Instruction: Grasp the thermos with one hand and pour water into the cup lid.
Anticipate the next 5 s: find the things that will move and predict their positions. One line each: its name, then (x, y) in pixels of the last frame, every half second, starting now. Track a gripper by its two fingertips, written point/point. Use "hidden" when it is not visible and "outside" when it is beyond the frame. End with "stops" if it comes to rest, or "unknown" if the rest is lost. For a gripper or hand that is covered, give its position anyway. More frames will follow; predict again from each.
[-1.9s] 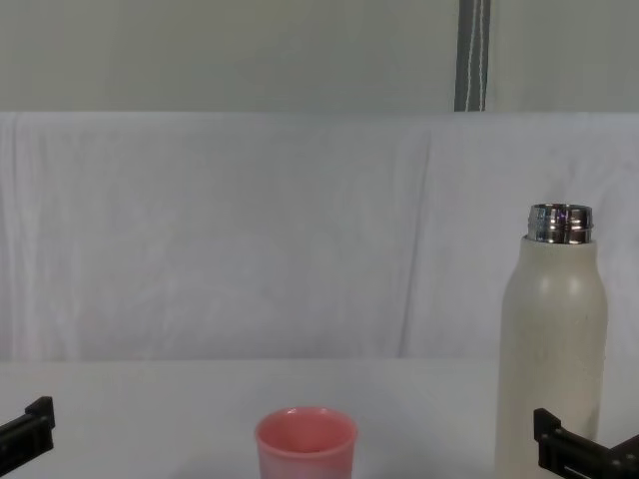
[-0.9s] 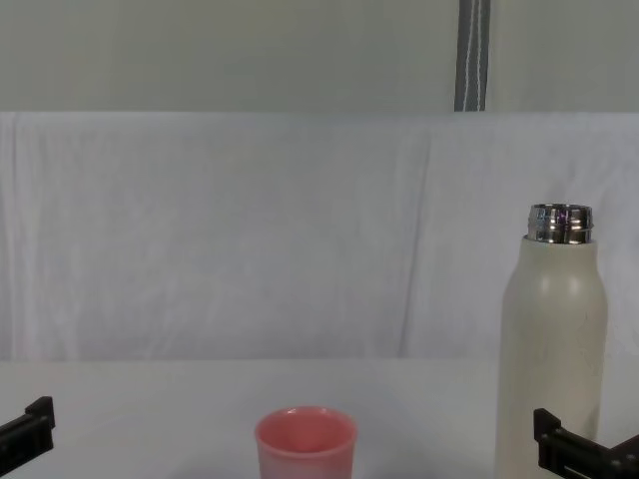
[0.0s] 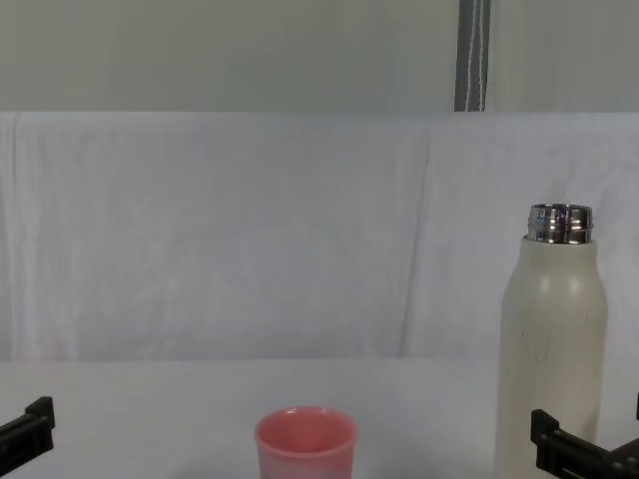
robot's right gripper: (533, 410)/(635, 398) (529, 412)/(628, 405) (525, 417)/(620, 409) (519, 415)/(610, 406) (512, 406)/(599, 398) (506, 404)/(592, 397) (501, 401)/(585, 395) (496, 391)/(578, 385) stops

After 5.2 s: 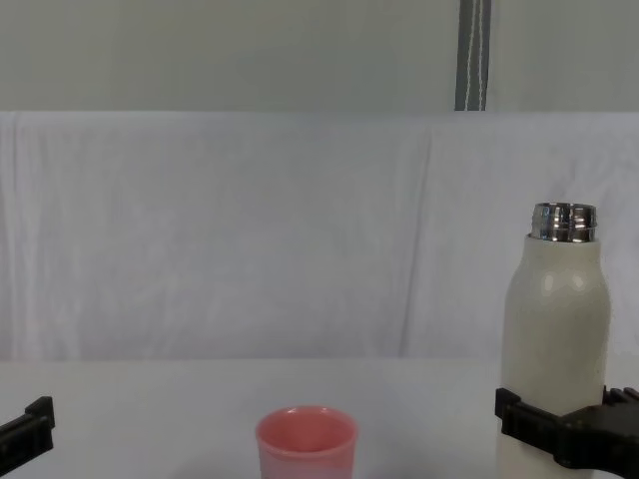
cream thermos with steel neck: (555, 358) (551, 349) (547, 339) (545, 333) (540, 328) (537, 329) (535, 334) (532, 344) (522, 355) (511, 369) (506, 378)
robot's right gripper: (497, 390)/(576, 384) (495, 382)/(573, 375) (494, 364)/(572, 349) (493, 362)/(571, 333) (492, 362)/(568, 320) (492, 367)/(565, 314) (501, 373)/(572, 312) (499, 383)/(564, 311) (494, 397)/(552, 317) (490, 413)/(539, 325) (489, 423)/(532, 332)

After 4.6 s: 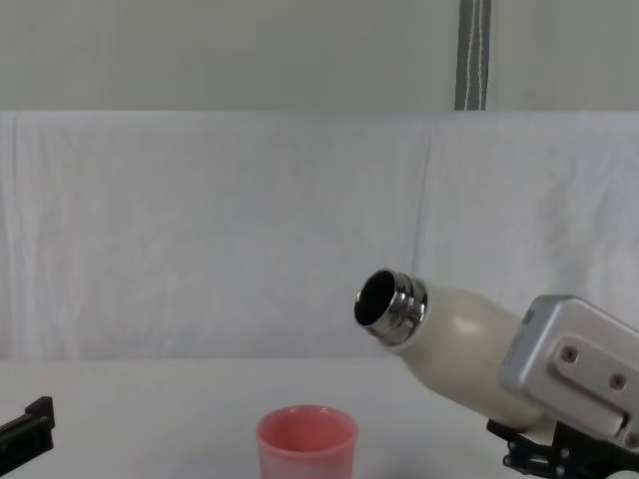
cream thermos with steel neck: (509, 372) (505, 379) (500, 381) (495, 373) (487, 370) (480, 362) (479, 352) (477, 346) (474, 344) (473, 342) (474, 338)
robot's right gripper: (488, 416)/(536, 328) (489, 424)/(531, 334) (489, 428)/(524, 337) (488, 414)/(520, 323) (481, 410)/(509, 319) (476, 401)/(501, 311) (480, 389)/(501, 300) (477, 382)/(496, 293) (477, 380)/(493, 291) (477, 375)/(490, 286) (478, 369)/(490, 281)

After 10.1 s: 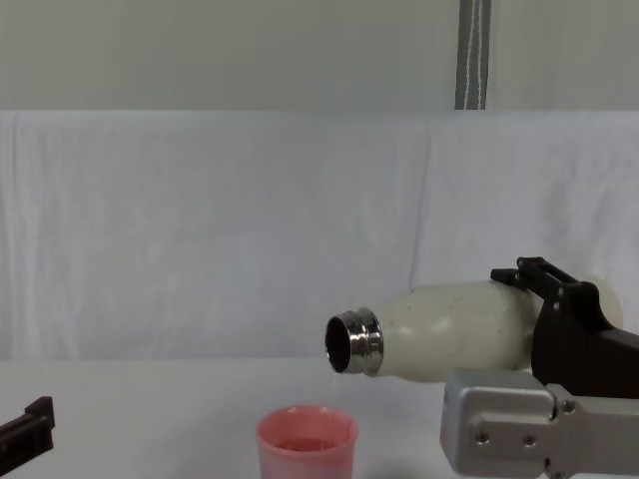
cream thermos with steel neck: (477, 328) (476, 328) (476, 330) (475, 331) (475, 332) (472, 329) (481, 324) (510, 320) (539, 316) (568, 317) (591, 317)
robot's right gripper: (481, 363)/(493, 274) (480, 362)/(493, 273) (480, 364)/(493, 275) (479, 365)/(492, 276) (480, 366)/(492, 277) (476, 363)/(492, 273) (463, 365)/(490, 274) (473, 357)/(520, 274) (502, 343)/(572, 281) (517, 357)/(595, 309) (535, 340)/(619, 322)

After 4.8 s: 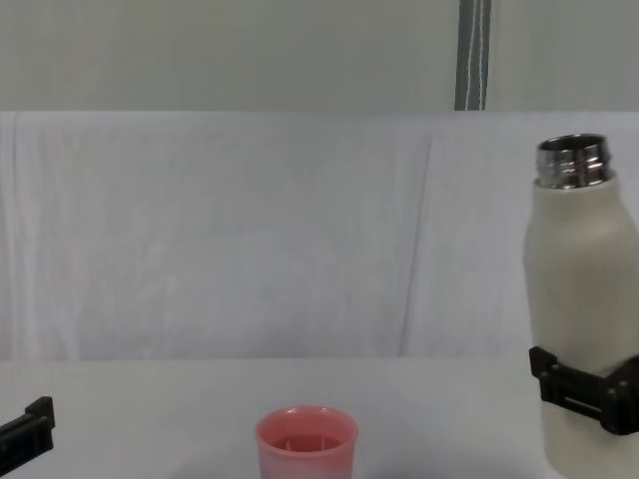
cream thermos with steel neck: (589, 315) (594, 319) (586, 336) (582, 340) (580, 346) (577, 349) (570, 353) (568, 354) (563, 354) stops
robot's right gripper: (531, 347)/(615, 318) (533, 340)/(617, 332) (526, 357)/(607, 353) (522, 363)/(602, 358) (522, 367)/(601, 363) (518, 370)/(596, 369) (514, 376)/(591, 374) (511, 380)/(587, 375) (506, 381)/(582, 375) (504, 387)/(580, 380) (503, 388)/(579, 382)

